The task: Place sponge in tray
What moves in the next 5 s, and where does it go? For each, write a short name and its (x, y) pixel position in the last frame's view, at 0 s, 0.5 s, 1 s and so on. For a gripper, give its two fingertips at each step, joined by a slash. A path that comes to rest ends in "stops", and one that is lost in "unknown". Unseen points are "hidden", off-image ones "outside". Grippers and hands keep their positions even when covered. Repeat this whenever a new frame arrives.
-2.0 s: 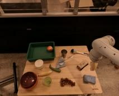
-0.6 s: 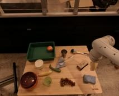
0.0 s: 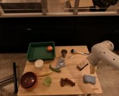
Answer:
robot's right gripper: (91, 72)/(86, 59) (92, 75)/(87, 62) (92, 78)/(87, 64) (92, 79)/(86, 66) (92, 81)/(85, 68) (93, 82)/(85, 69) (93, 83)/(86, 70) (94, 84)/(86, 71) (95, 84)/(86, 72) (95, 85)/(86, 72) (96, 85)/(86, 73)

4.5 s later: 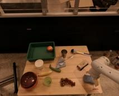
robot's right gripper: (95, 85)/(86, 72) (96, 85)/(86, 73) (95, 86)/(86, 73) (96, 85)/(87, 73) (95, 86)/(88, 73) (94, 86)/(88, 73) (94, 86)/(89, 73) (93, 87)/(89, 73) (93, 87)/(89, 74) (92, 86)/(87, 73) (91, 84)/(87, 75)

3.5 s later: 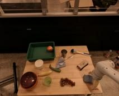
robot's right gripper: (93, 87)/(89, 73) (93, 87)/(89, 74) (92, 86)/(87, 73) (91, 84)/(87, 75) (89, 80)/(89, 78) (90, 80)/(89, 78) (90, 80)/(90, 78) (91, 80)/(90, 78) (91, 80)/(90, 78) (91, 79)/(91, 78) (92, 78)/(91, 77)

